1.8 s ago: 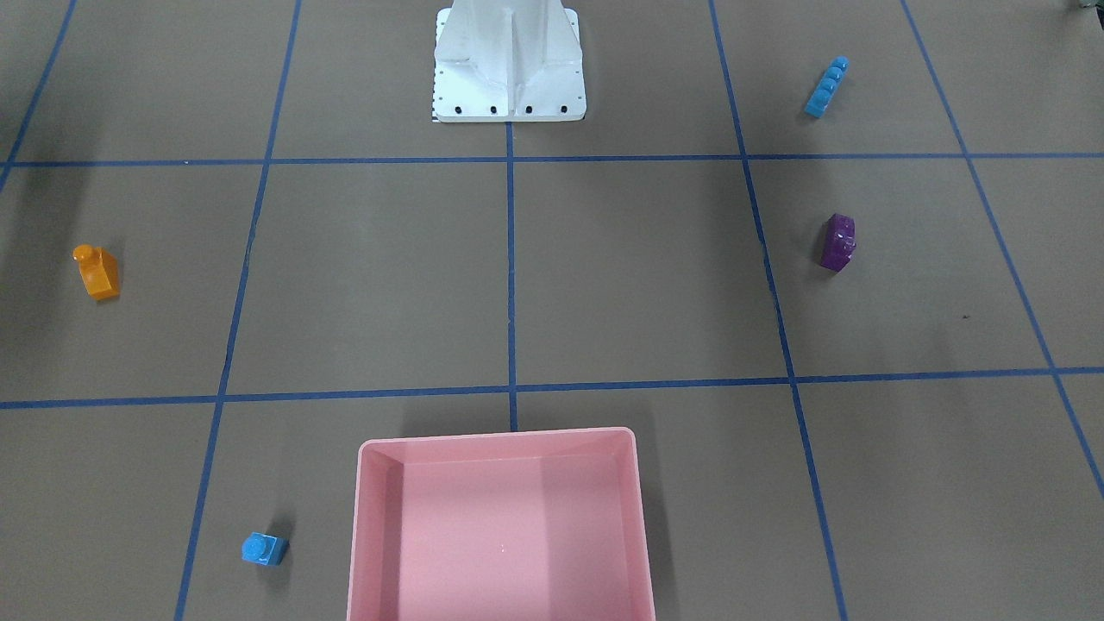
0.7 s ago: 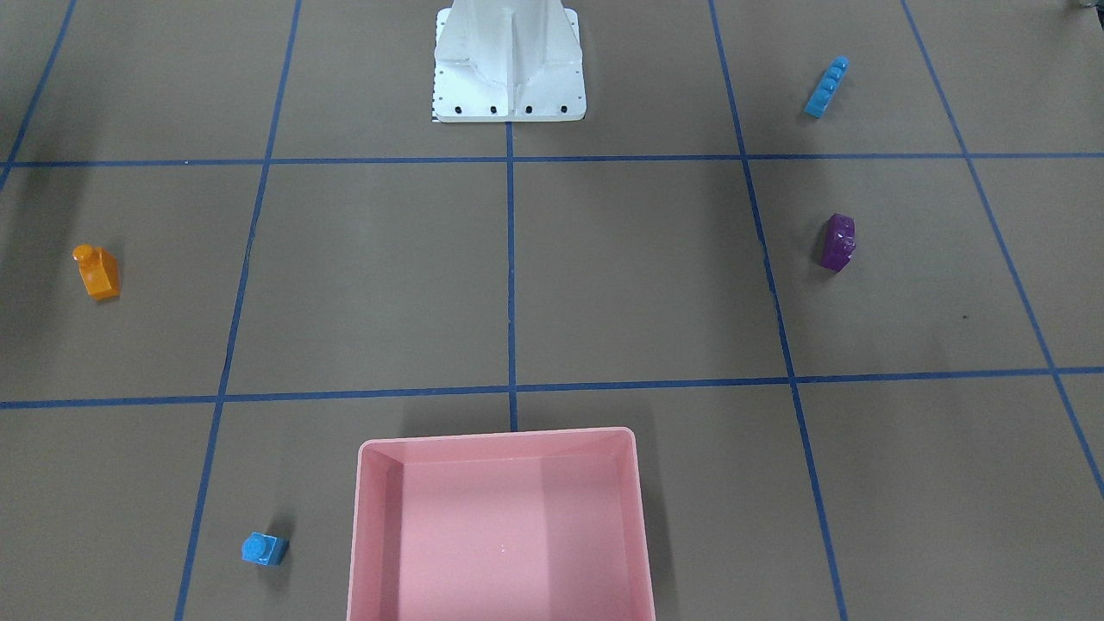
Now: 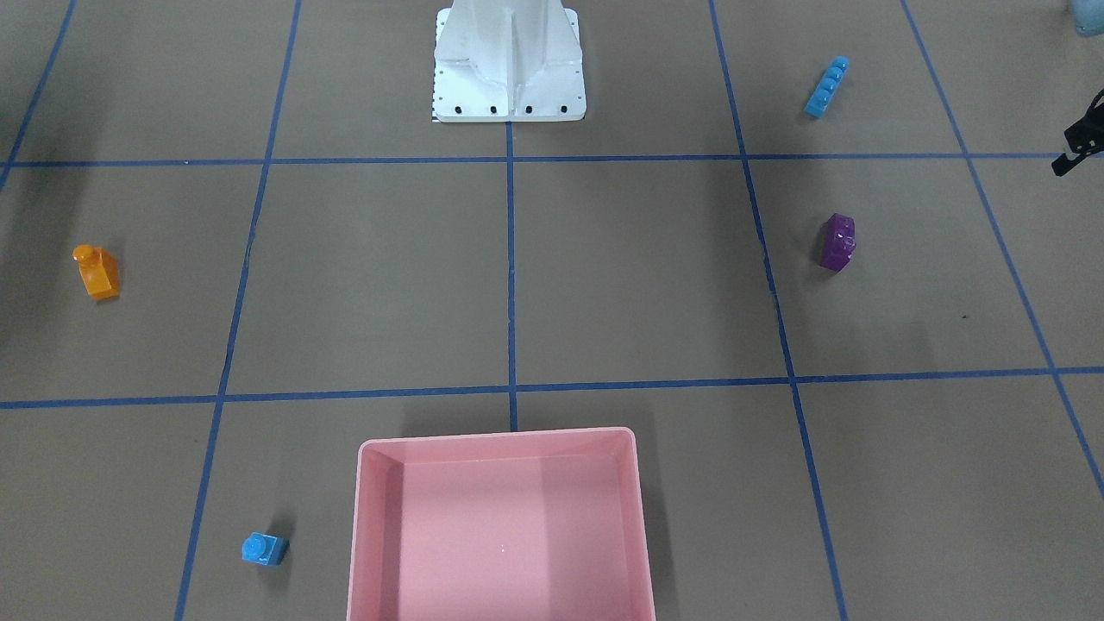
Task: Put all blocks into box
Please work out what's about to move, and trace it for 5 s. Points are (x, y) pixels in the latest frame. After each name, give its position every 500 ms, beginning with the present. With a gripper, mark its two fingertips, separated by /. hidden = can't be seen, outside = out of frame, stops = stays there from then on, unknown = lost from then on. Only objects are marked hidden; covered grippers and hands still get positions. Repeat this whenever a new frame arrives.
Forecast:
robot's left gripper: outside/(1057, 178) (1091, 196)/(1030, 184) (1090, 198)/(1028, 186) (1089, 196)/(1027, 184) (1089, 191)/(1026, 178) (1089, 188)/(1026, 174) (1089, 187)/(1025, 173) (1091, 188)/(1027, 174) (1088, 188)/(1025, 175) (1003, 194)/(944, 174) (919, 177)/(863, 151)

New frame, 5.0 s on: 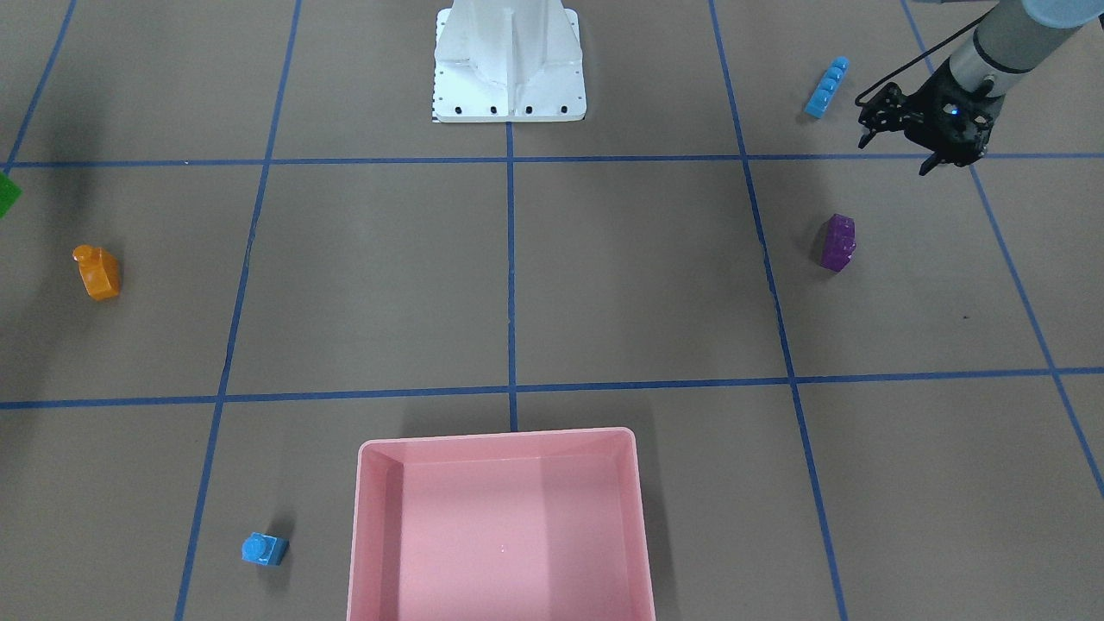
green block: (2, 195) (72, 290) (163, 365) (269, 427) (374, 489) (432, 519) (446, 519) (462, 520) (478, 520) (493, 521) (493, 521)
long blue block: (826, 86) (826, 86) (826, 86) (826, 86) (826, 86) (826, 86) (826, 86) (826, 99) (825, 113) (821, 132) (734, 249)
robot's left gripper: (916, 174)/(861, 149) (900, 145)/(850, 119) (878, 126)/(832, 100) (863, 115)/(819, 89) (867, 110)/(824, 85) (854, 100)/(811, 77) (849, 99)/(811, 79) (842, 96)/(820, 85) (834, 95)/(818, 87) (828, 140)/(809, 133) (774, 207)/(750, 201)
robot's right gripper: (0, 193)/outside (80, 301)/(54, 302) (247, 398)/(218, 395) (374, 496)/(345, 488) (434, 507)/(407, 500) (446, 501)/(420, 495) (464, 506)/(405, 493) (427, 501)/(353, 485) (333, 470)/(267, 456) (237, 435)/(175, 427) (158, 381)/(99, 379)

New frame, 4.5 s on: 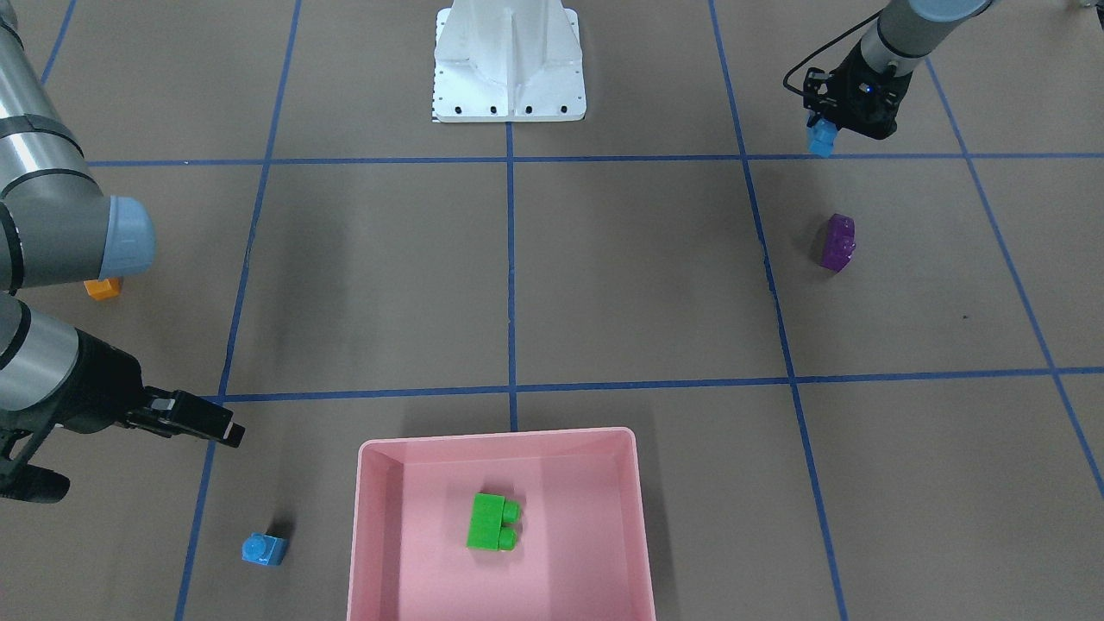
long blue block: (825, 128) (738, 245) (651, 362) (564, 479) (557, 529) (557, 562) stops
orange block: (97, 271) (97, 271) (97, 271) (97, 271) (97, 271) (97, 271) (97, 271) (97, 271) (97, 271) (131, 303) (237, 403)
robot's left gripper: (829, 137)/(810, 130) (777, 204)/(753, 198) (650, 317)/(622, 315) (561, 460)/(530, 461) (578, 515)/(544, 518) (609, 510)/(520, 518) (606, 507)/(518, 516) (595, 498)/(509, 507) (592, 494)/(506, 503) (640, 470)/(559, 473) (783, 391)/(710, 378)
robot's right gripper: (239, 436)/(178, 428) (161, 383)/(102, 381) (107, 344)/(44, 356) (105, 309)/(43, 326) (126, 292)/(65, 308) (139, 289)/(78, 302) (142, 278)/(82, 289) (133, 262)/(74, 272) (119, 258)/(95, 262) (120, 275)/(96, 279) (223, 367)/(193, 370)

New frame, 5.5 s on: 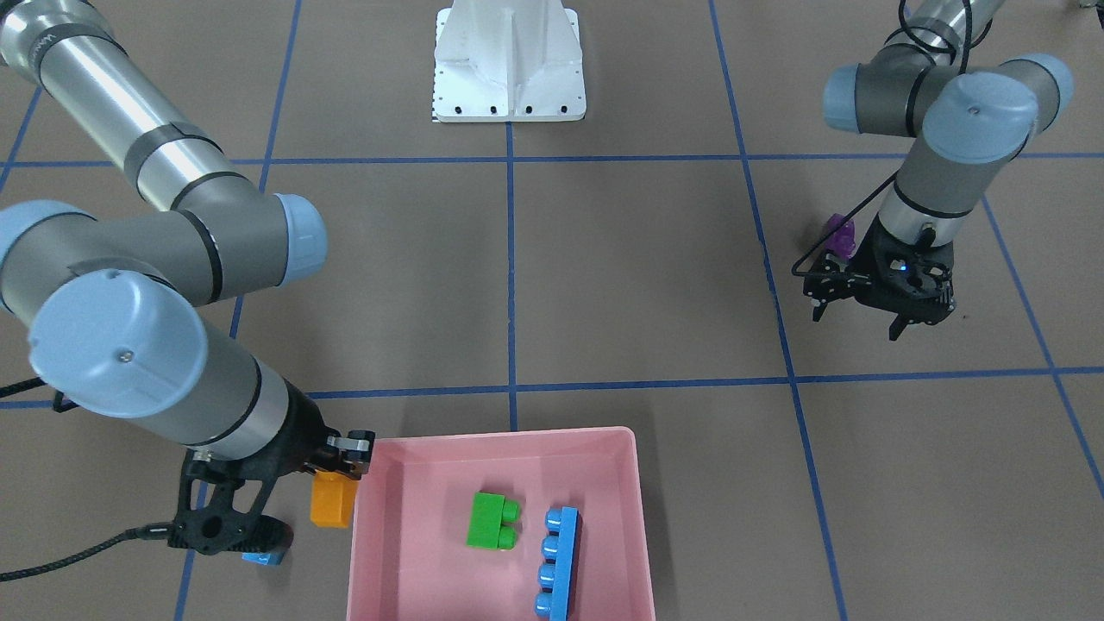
orange block: (335, 495) (374, 509) (413, 522) (445, 533) stops
purple block: (838, 242) (838, 242) (838, 242) (837, 242) (828, 243) (820, 244) (758, 293) (671, 364) (644, 423) (618, 482) (604, 512)
robot's left gripper: (885, 338)/(816, 320) (933, 283)/(867, 264) (910, 259)/(851, 239) (871, 254)/(818, 231) (856, 257)/(819, 241) (834, 248)/(814, 239) (762, 282)/(738, 275) (657, 391)/(628, 387) (624, 502)/(593, 501) (615, 529)/(574, 528) (616, 516)/(531, 514)
robot's right gripper: (355, 467)/(326, 466) (433, 504)/(405, 501) (466, 501)/(411, 495) (477, 498)/(401, 491) (472, 495)/(396, 488) (447, 494)/(371, 487) (289, 495)/(215, 495) (231, 537)/(152, 536) (251, 561)/(171, 562) (275, 554)/(198, 553) (288, 552)/(217, 548)

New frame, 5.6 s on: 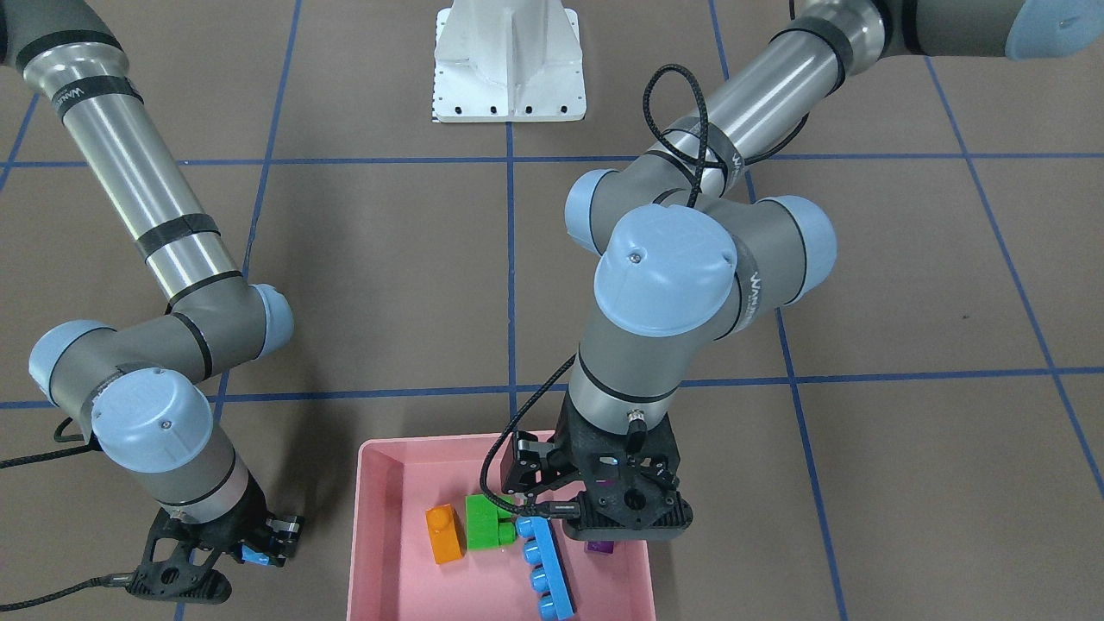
small blue block: (260, 549) (256, 552) (328, 534) (411, 514) (447, 500) (480, 486) (509, 474) stops
robot's left gripper: (612, 504)/(526, 503) (624, 492)/(537, 489) (796, 431)/(705, 419) (1027, 356)/(931, 336) outside/(1066, 287) outside outside outside stops
robot's right gripper: (285, 556)/(240, 553) (269, 568)/(242, 566) (309, 590)/(278, 585) (427, 532)/(398, 527) (463, 487)/(405, 480) (350, 437)/(275, 430) (118, 359)/(41, 363) outside outside outside outside

